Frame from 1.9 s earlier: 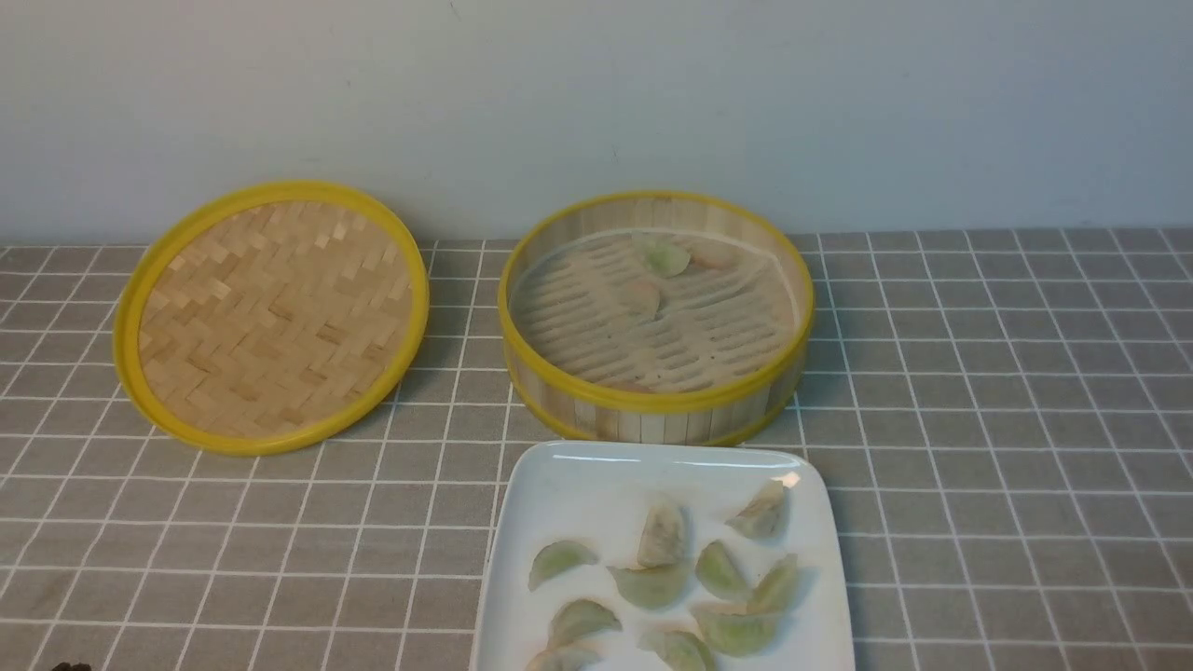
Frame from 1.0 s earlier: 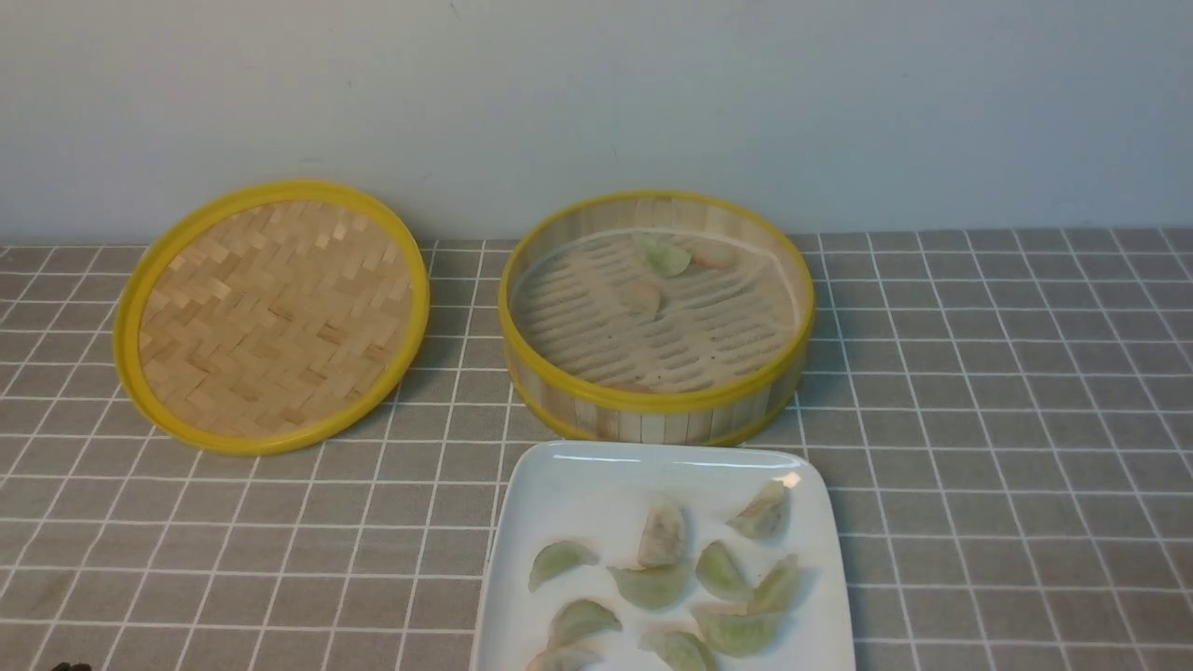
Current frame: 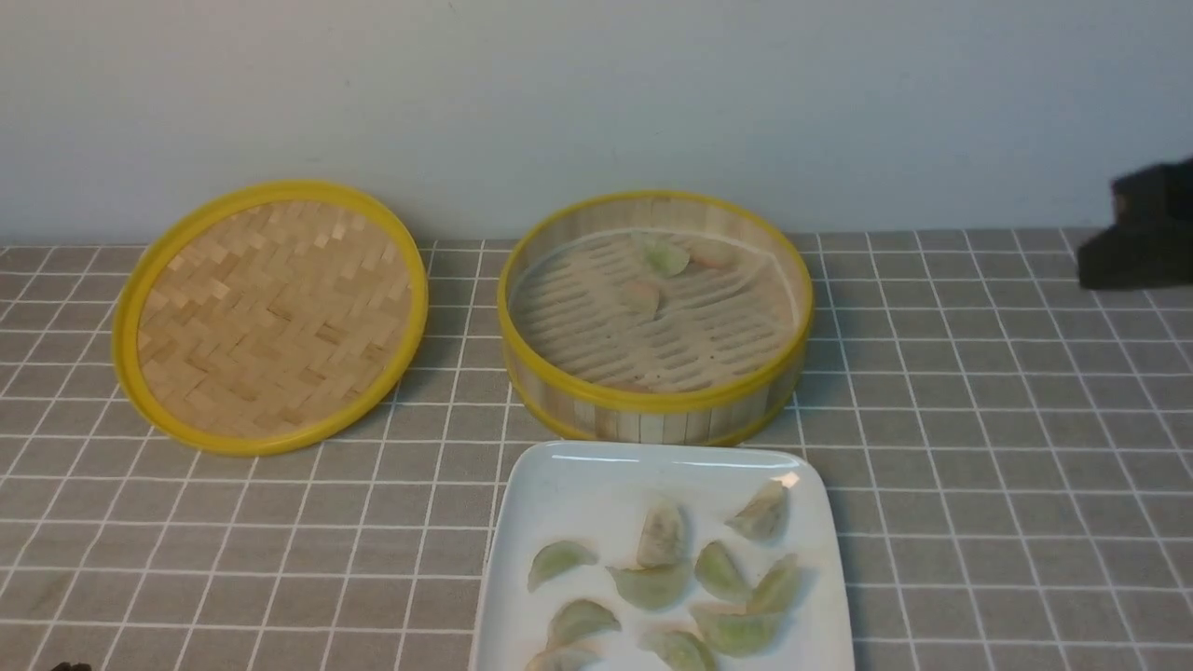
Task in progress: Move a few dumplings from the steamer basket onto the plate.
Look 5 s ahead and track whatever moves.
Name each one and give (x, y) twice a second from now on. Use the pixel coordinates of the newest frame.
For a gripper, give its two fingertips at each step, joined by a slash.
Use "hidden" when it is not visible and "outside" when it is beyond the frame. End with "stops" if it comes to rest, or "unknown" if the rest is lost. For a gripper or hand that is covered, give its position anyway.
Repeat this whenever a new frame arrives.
pale pink dumpling: (641, 298) (641, 298) (641, 298) (641, 298) (641, 298) (639, 267) (639, 425) (644, 530) (645, 548) stops
robot's right gripper: (1085, 274)/(1087, 274) (778, 162)/(779, 162) (641, 247)/(667, 239) (629, 297)/(677, 281) (630, 302)/(671, 288) (622, 262)/(646, 256) (609, 404)/(637, 390) (636, 522)/(677, 499) (699, 283)/(752, 259) (687, 235)/(724, 213) (697, 264)/(730, 240)

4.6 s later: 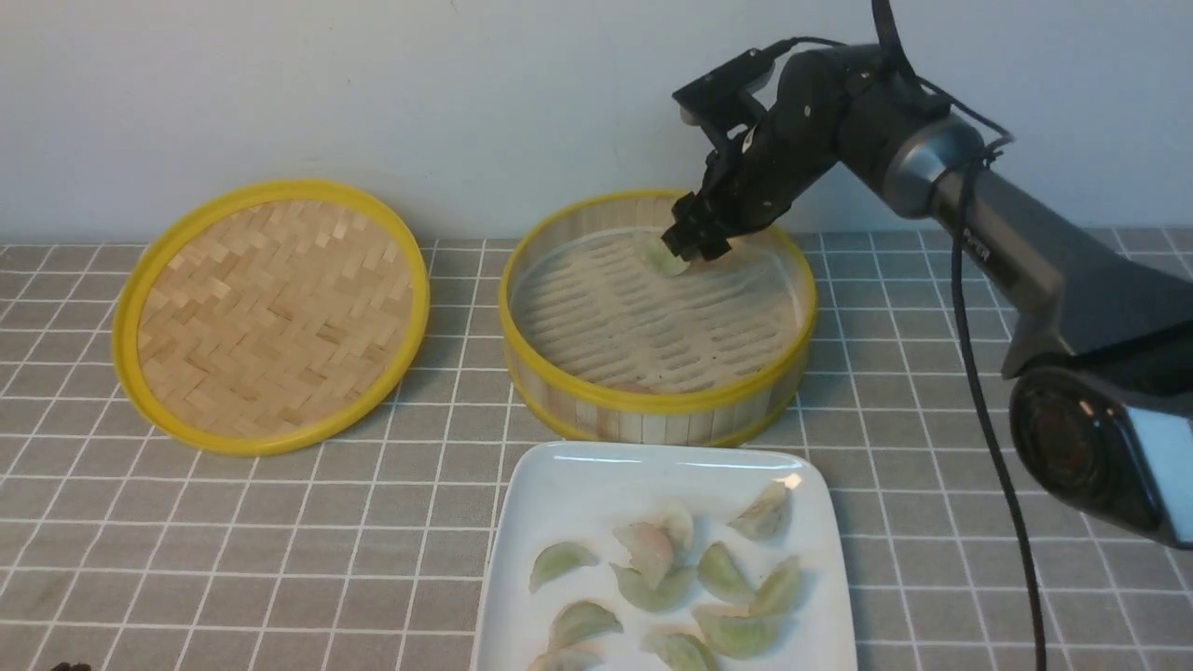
pale pink dumpling: (645, 548) (645, 548) (645, 548) (645, 548) (650, 548) (669, 550) stops
pale pink dumpling: (708, 254) (708, 254) (712, 233) (728, 203) (733, 467) (710, 537) stops
robot's right gripper: (685, 245)/(721, 223) (696, 263)/(726, 242) (701, 231)/(715, 222) (724, 181)/(743, 173) (712, 480)/(731, 469) (696, 437)/(747, 406) (669, 224)/(714, 205) (653, 261)/(692, 241) (635, 271)/(661, 257) (645, 237)/(666, 226) (714, 204)/(741, 193)

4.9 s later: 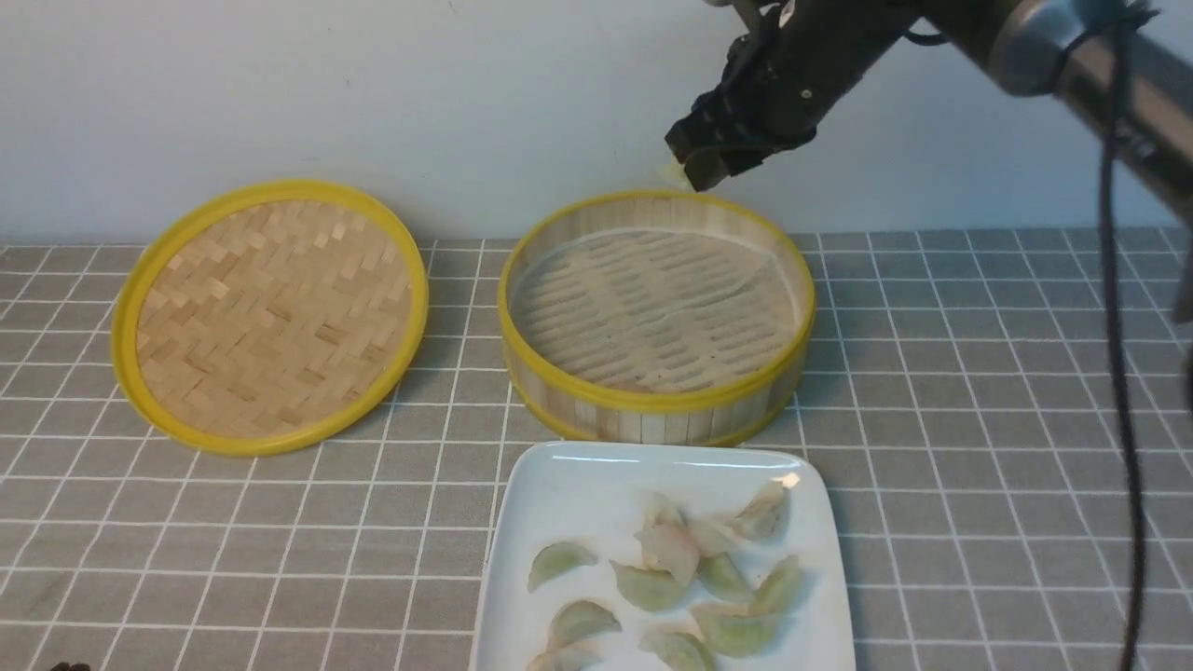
green dumpling: (680, 173) (645, 606) hidden hidden (677, 645) stops
robot's right gripper: (698, 176)/(724, 166) (681, 592)/(708, 570) (623, 666)/(671, 633) (717, 411)/(743, 394) outside outside outside outside outside outside outside

